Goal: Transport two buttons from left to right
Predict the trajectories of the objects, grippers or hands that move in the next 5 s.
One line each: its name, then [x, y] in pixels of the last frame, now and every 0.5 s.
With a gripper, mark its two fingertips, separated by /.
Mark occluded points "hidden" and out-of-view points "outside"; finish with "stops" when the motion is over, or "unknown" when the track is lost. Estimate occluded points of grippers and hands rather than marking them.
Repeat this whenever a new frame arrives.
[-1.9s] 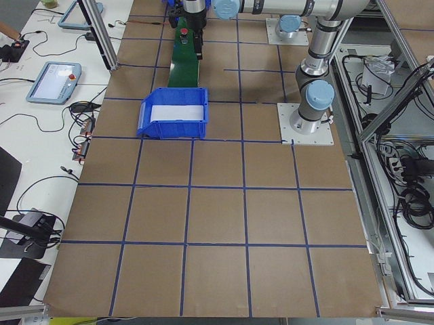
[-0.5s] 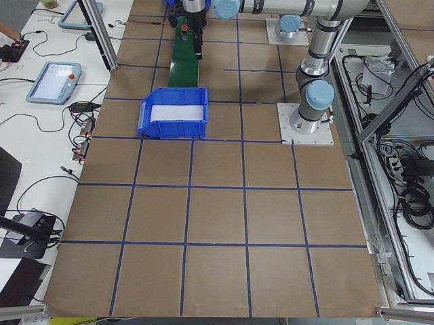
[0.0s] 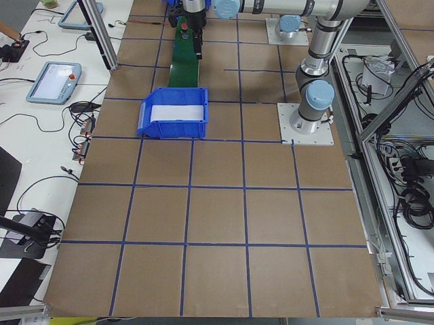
red push button with black base: [184, 30] [184, 29] [185, 27] [185, 26] [185, 25] [185, 24] [185, 22] [186, 21] stops
robot's right gripper: [190, 9]/[183, 9] outside outside outside outside outside outside outside [188, 3]/[175, 3] [189, 7]/[176, 8] [191, 9]/[178, 10]

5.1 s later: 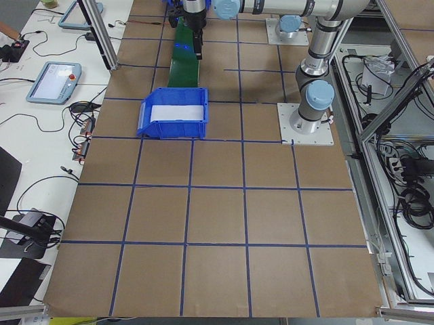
robot's right gripper: [191, 9]/[178, 10] [192, 9]/[178, 9] [192, 9]/[178, 9] [192, 9]/[178, 9] [192, 9]/[179, 9] [192, 9]/[179, 9] [192, 9]/[179, 9] [189, 9]/[182, 9] [186, 3]/[180, 3] outside outside

